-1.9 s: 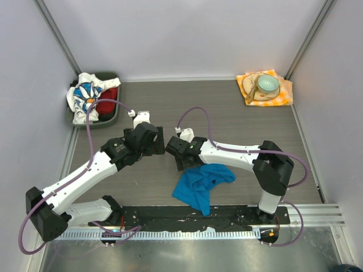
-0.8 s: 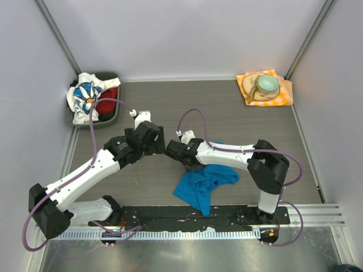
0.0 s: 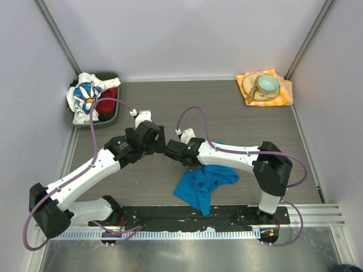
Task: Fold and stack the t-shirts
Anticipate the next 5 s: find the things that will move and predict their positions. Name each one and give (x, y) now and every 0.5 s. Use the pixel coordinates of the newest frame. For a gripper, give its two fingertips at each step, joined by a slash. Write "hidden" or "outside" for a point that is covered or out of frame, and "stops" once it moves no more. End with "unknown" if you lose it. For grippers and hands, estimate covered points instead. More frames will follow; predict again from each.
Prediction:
blue t-shirt: (204, 179) (196, 175) (191, 158) (200, 163) (200, 163) (200, 163) (201, 162) (205, 160) (208, 158) (205, 151) (196, 141)
robot's left gripper: (142, 146)/(163, 145) (146, 141)/(167, 139) (144, 142)/(165, 141) (153, 149)/(173, 149) (163, 172)/(172, 172) (169, 177)/(172, 177) (171, 176)/(171, 176) (163, 165)/(178, 165) (170, 176)/(177, 176) (171, 166)/(171, 166) (137, 126)/(138, 126)
robot's right gripper: (199, 163)/(199, 163) (187, 136)/(187, 136) (232, 133)/(235, 133) (215, 135)/(238, 134) (199, 154)/(217, 150) (205, 152)/(221, 150) (213, 150)/(213, 150) (217, 130)/(217, 130) (218, 133)/(219, 133) (220, 132)/(220, 132) (240, 113)/(241, 113)

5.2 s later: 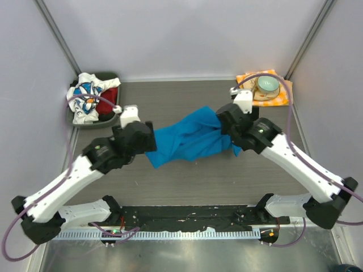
blue t-shirt: (192, 137) (197, 147) (201, 154) (201, 154) (201, 154) (201, 154) (201, 154) (201, 154) (196, 155) (186, 157) (176, 158)
robot's left gripper: (132, 141)/(153, 139) (142, 148)/(163, 146) (152, 181)/(161, 181) (155, 184)/(169, 184) (156, 180)/(170, 182) (162, 179)/(173, 180) (168, 178)/(172, 178) (166, 177)/(166, 177) (161, 163)/(161, 163) (129, 149)/(129, 149) (105, 141)/(105, 141)
robot's right gripper: (229, 124)/(248, 124) (227, 134)/(250, 132) (226, 135)/(248, 133) (225, 137)/(246, 136) (225, 138)/(246, 137) (225, 140)/(246, 138) (225, 141)/(246, 139) (225, 142)/(246, 140) (223, 141)/(243, 139) (221, 139)/(240, 137) (222, 142)/(242, 140)

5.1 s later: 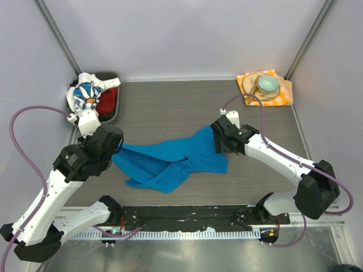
blue t-shirt: (173, 159) (172, 159) (172, 159) (171, 159) (170, 158) (170, 158) (170, 158) (170, 158) (169, 157) (169, 153) (178, 130)
robot's left gripper: (101, 141)/(101, 141) (101, 139)/(101, 139) (101, 139)/(101, 139) (100, 138)/(100, 138) (100, 139)/(100, 139) (101, 139)/(101, 139) (101, 138)/(101, 138) (100, 139)/(100, 139) (100, 139)/(100, 139) (101, 129)/(101, 129) (82, 103)/(82, 103)
robot's right gripper: (222, 148)/(241, 146) (220, 172)/(235, 172) (220, 172)/(229, 173) (220, 167)/(227, 167) (219, 161)/(220, 161) (218, 160)/(228, 160) (218, 159)/(228, 159) (215, 159)/(225, 159) (217, 157)/(217, 157) (222, 124)/(222, 124) (237, 79)/(238, 79)

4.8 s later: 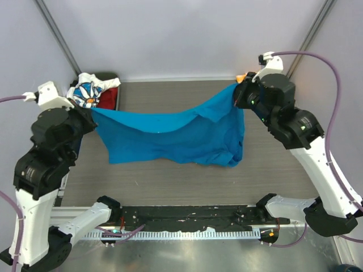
blue t-shirt: (177, 131) (181, 127) (254, 191) (247, 187) (231, 190) (214, 129) (213, 131) (211, 127) (202, 104) (182, 121) (213, 136)
robot's left gripper: (90, 108)/(90, 108) (61, 106)/(61, 106) (25, 131)/(25, 131) (98, 113)/(98, 113) (116, 112)/(116, 112) (123, 108)/(123, 108) (132, 116)/(132, 116) (129, 115)/(129, 115) (118, 120)/(118, 120) (113, 126)/(113, 126) (124, 125)/(124, 125)
robot's right gripper: (233, 89)/(233, 89) (268, 76)/(268, 76) (350, 112)/(350, 112) (224, 100)/(224, 100) (208, 103)/(208, 103) (222, 66)/(222, 66) (249, 106)/(249, 106) (219, 78)/(219, 78) (193, 34)/(193, 33) (179, 51)/(179, 51) (251, 88)/(257, 90)

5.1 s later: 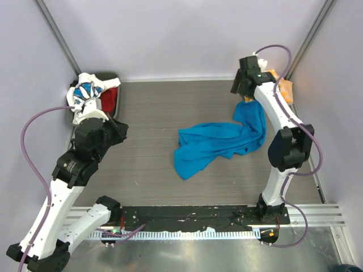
blue t-shirt: (220, 139) (220, 139) (220, 139) (220, 139) (220, 139) (220, 139) (220, 139) (223, 132) (230, 133) (240, 139) (244, 142)
robot's left gripper: (126, 124)/(126, 124) (116, 137)/(136, 129) (118, 147)/(137, 138) (118, 147)/(137, 138) (119, 147)/(138, 139) (119, 147)/(138, 139) (119, 147)/(138, 139) (130, 152)/(148, 144) (158, 159)/(175, 155) (175, 162)/(193, 160) (171, 160)/(189, 157)
robot's right gripper: (237, 92)/(253, 97) (199, 131)/(219, 128) (189, 177)/(206, 171) (178, 184)/(193, 176) (174, 181)/(189, 172) (178, 180)/(189, 174) (183, 176)/(183, 176) (204, 121)/(204, 121) (269, 110)/(269, 110) (306, 117)/(306, 117) (303, 119)/(303, 119)

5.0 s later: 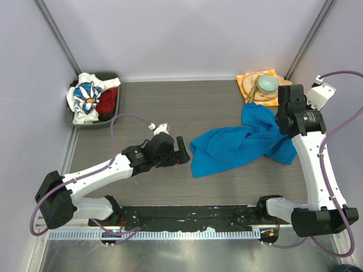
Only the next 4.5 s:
robot's left gripper: (171, 161)/(189, 158) (179, 166)/(198, 164) (187, 167)/(206, 169) (189, 170)/(208, 174) (187, 173)/(202, 176) (189, 172)/(203, 174) (192, 170)/(202, 172) (191, 171)/(199, 171) (191, 171)/(198, 172) (190, 172)/(203, 173)
robot's right gripper: (304, 119)/(304, 119) (298, 120)/(298, 120) (292, 119)/(292, 119) (290, 119)/(290, 119) (289, 120)/(289, 120) stops

